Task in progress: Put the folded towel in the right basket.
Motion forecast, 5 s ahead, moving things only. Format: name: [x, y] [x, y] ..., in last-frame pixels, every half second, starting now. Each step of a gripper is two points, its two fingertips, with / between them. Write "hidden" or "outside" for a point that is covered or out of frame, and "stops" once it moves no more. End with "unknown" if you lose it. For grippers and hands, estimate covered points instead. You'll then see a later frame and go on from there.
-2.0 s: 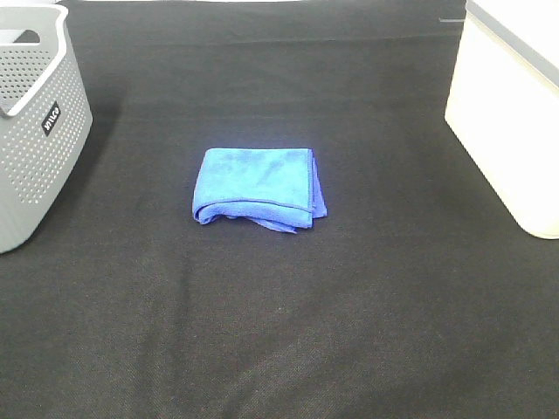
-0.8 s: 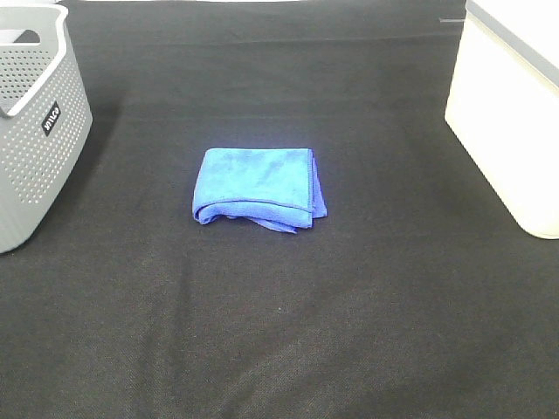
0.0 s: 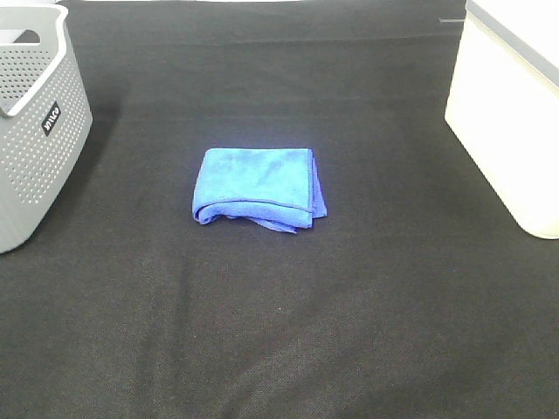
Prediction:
folded blue towel: [259, 188] [259, 188] [259, 188] [259, 188] [259, 188] [259, 188] [259, 188] [258, 188] [250, 189] [241, 164] [304, 37]
black robot gripper: outside outside outside outside outside [414, 54]/[496, 90] [302, 145]/[361, 169] [290, 167]/[344, 188] [237, 174]/[283, 188] [233, 197]/[243, 193] outside

